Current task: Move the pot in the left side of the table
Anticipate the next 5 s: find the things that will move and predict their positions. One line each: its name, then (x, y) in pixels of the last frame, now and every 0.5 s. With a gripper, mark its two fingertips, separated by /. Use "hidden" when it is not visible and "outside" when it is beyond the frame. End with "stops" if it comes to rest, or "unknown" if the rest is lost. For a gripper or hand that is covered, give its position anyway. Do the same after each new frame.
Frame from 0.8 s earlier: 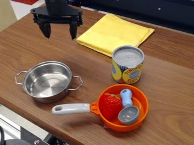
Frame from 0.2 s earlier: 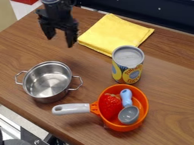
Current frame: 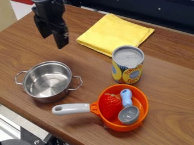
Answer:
silver metal pot: (48, 82) (48, 82) (48, 82) (47, 82) (43, 76) (40, 58) (39, 43) (39, 41) (40, 40) (40, 38) (40, 37)
black robot gripper: (46, 37)/(62, 48) (42, 49)/(45, 63) (43, 60)/(44, 74) (45, 66)/(45, 73) (44, 61)/(45, 64) (39, 45)/(40, 48) (36, 32)/(37, 35) (32, 30)/(37, 34) (28, 27)/(36, 33) (24, 24)/(36, 33) (22, 29)/(35, 38)

